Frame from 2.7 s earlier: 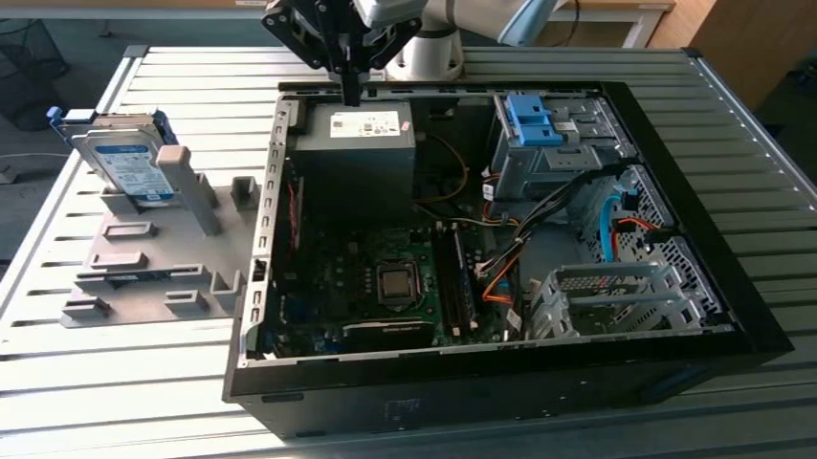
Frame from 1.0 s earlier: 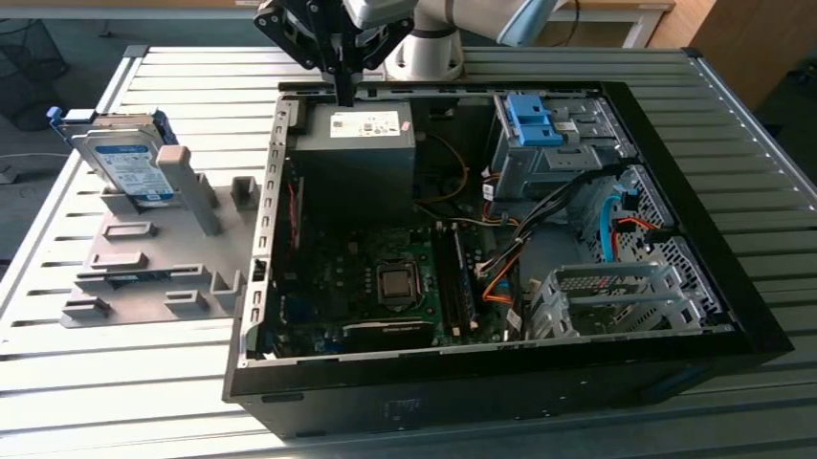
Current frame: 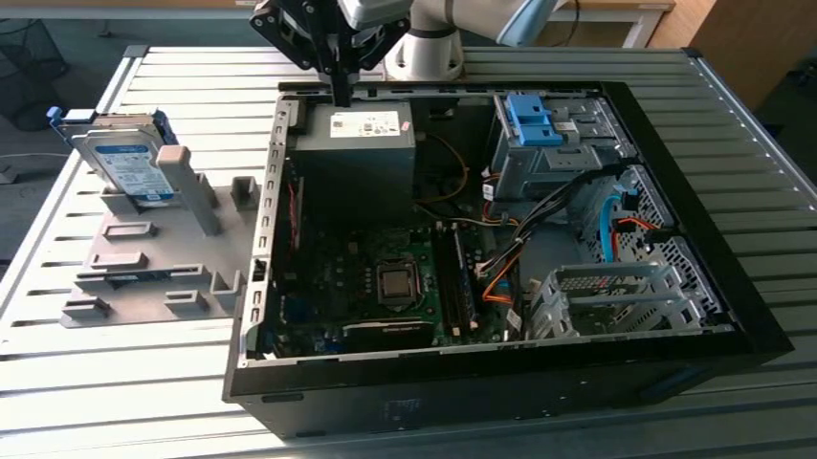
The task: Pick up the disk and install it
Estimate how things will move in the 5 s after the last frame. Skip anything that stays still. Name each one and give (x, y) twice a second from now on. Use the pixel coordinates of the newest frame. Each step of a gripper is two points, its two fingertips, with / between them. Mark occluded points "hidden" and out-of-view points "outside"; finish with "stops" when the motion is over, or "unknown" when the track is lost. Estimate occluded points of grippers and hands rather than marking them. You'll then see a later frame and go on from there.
gripper: (352, 105)/(351, 105) (351, 105)/(350, 105) (350, 106)/(349, 106) (348, 106)/(347, 106) (346, 106)/(345, 106) (340, 105)/(339, 105) (328, 102)/(327, 102) (315, 100)/(314, 100) (312, 100)/(311, 100) (309, 99)/(308, 99) (294, 97)/(294, 97)

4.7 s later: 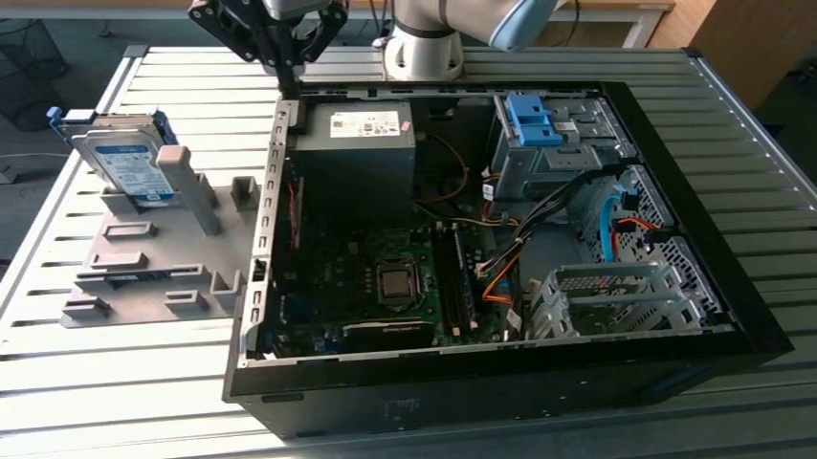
gripper: (304, 98)/(303, 98) (288, 96)/(287, 96) (273, 95)/(272, 95) (262, 94)/(262, 94) (257, 95)/(257, 95) (256, 95)/(256, 95) (254, 95)/(254, 95) (249, 95)/(249, 95) (244, 95)/(243, 95) (238, 95)/(237, 95) (236, 95)/(235, 95)

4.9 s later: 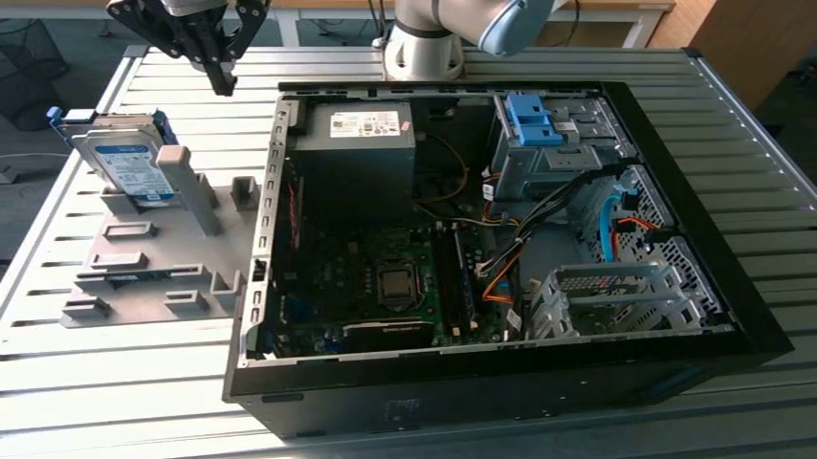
gripper: (236, 95)/(236, 95) (235, 95)/(235, 95) (232, 95)/(231, 95) (226, 95)/(226, 95) (219, 94)/(219, 94) (211, 94)/(210, 94) (205, 94)/(205, 94) (203, 94)/(203, 94) stops

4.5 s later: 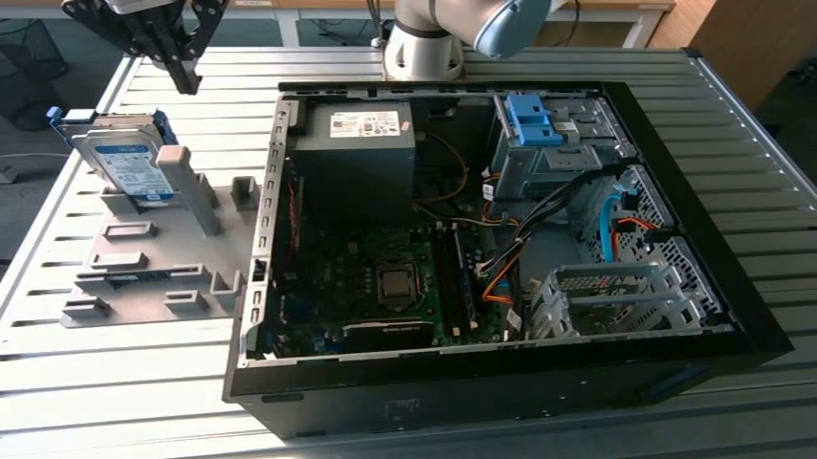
gripper: (201, 94)/(200, 94) (197, 95)/(196, 95) (193, 95)/(193, 95) (193, 95)/(192, 95) (191, 95)/(190, 95) (187, 95)/(186, 95) (182, 95)/(182, 95) (182, 95)/(181, 95) (181, 95)/(181, 95) (177, 95)/(176, 95) (166, 93)/(165, 93)

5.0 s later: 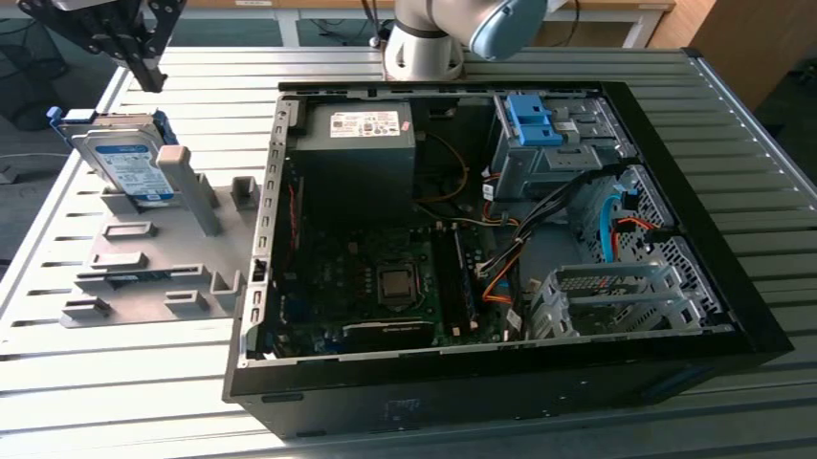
gripper: (166, 93)/(165, 93) (150, 90)/(149, 90) (128, 92)/(128, 92) (112, 93)/(111, 93) (99, 94)/(99, 94) (90, 92)/(90, 92) (75, 94)/(74, 94) stops

